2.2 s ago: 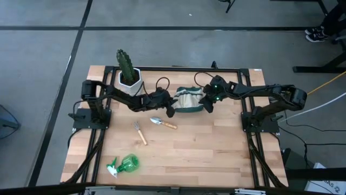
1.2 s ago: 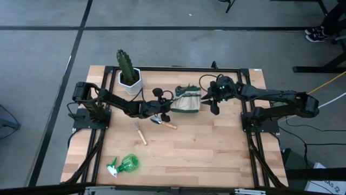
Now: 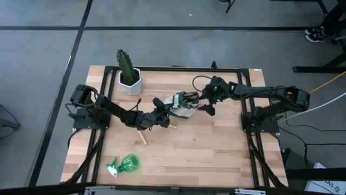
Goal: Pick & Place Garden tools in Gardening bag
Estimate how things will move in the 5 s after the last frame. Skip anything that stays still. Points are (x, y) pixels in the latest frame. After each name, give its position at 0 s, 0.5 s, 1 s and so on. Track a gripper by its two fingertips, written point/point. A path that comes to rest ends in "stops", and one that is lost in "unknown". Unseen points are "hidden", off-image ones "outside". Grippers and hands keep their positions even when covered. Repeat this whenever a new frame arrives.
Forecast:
robot's left gripper: (173, 105)/(173, 105) (172, 103)/(172, 103) (171, 102)/(172, 102) (168, 96)/(170, 101) (164, 107)/(166, 113) (167, 110)/(169, 116) (167, 114)/(168, 119) (164, 117)/(165, 123) (166, 118)/(166, 124) (168, 121)/(168, 126) (168, 124)/(168, 128)
robot's right gripper: (198, 109)/(199, 100) (193, 107)/(193, 97) (192, 106)/(192, 105) (196, 102)/(196, 101) (197, 107)/(197, 106) (199, 97)/(199, 96) (198, 102)/(198, 97) (197, 107)/(196, 100) (198, 112)/(196, 105) (201, 117)/(198, 110) (201, 117)/(197, 110)

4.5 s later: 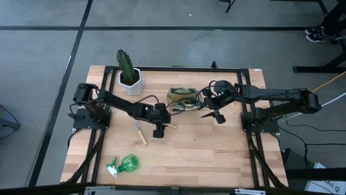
wooden-handled trowel: (163, 123) hidden hidden (180, 96) (183, 96) (185, 96) hidden hidden hidden hidden hidden
robot's left gripper: (168, 121)/(168, 126) (168, 124)/(168, 128) (173, 124)/(173, 126) (183, 102)/(184, 104) (191, 91)/(191, 93) (192, 93)/(193, 95) (190, 93)/(190, 96) (187, 90)/(188, 94) (186, 90)/(188, 96) (175, 106)/(176, 111) (162, 125)/(165, 128)

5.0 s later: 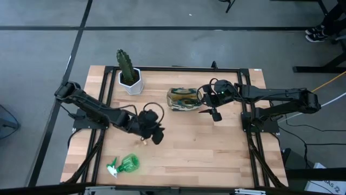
wooden-handled hand rake: (140, 133) (140, 133) (140, 133) hidden hidden hidden (158, 109) (167, 102) (182, 92) (186, 90) (187, 89)
robot's left gripper: (162, 125)/(165, 128) (139, 134)/(143, 135) (134, 132)/(139, 132) (138, 135)/(143, 135) (139, 135)/(141, 135) (143, 127)/(145, 128) (155, 118)/(156, 119) (169, 102)/(170, 103) (182, 89)/(182, 91) (188, 89)/(189, 91) (189, 88)/(189, 90)

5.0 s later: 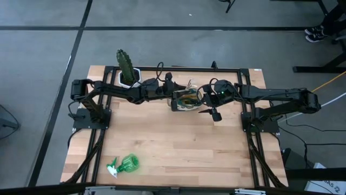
robot's left gripper: (189, 88)/(189, 90) (191, 91)/(191, 93) (187, 96)/(187, 98) (183, 94)/(184, 98) (183, 92)/(185, 97) (180, 98)/(182, 104) (163, 114)/(166, 124) (142, 140)/(146, 148) (119, 164)/(126, 169) (115, 169)/(120, 177) (120, 163)/(123, 171)

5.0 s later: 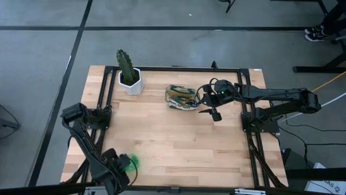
green spray bottle: (124, 165) (126, 163) (130, 161) (134, 153) (142, 138) (149, 123) (160, 105) (177, 97) (181, 93) (182, 90) (182, 87)
robot's left gripper: (120, 163)/(123, 171) (123, 160)/(127, 168) (126, 160)/(129, 166) (136, 152)/(139, 156) (146, 140)/(149, 144) (150, 120)/(154, 124) (156, 99)/(159, 103) (178, 91)/(179, 97) (189, 90)/(189, 96) (189, 92)/(189, 98) (183, 87)/(185, 92)

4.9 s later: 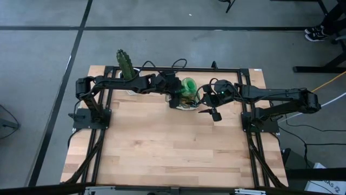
green spray bottle: (182, 88) (182, 86) (182, 90) (182, 95) stops
robot's left gripper: (184, 89)/(185, 95) (183, 86)/(184, 92) (183, 89)/(184, 94) (183, 90)/(182, 98) (177, 90)/(178, 98) (174, 96)/(175, 105) (177, 99)/(177, 107) (177, 100)/(178, 107) (182, 97)/(182, 104) (188, 94)/(188, 101) (186, 93)/(186, 99)

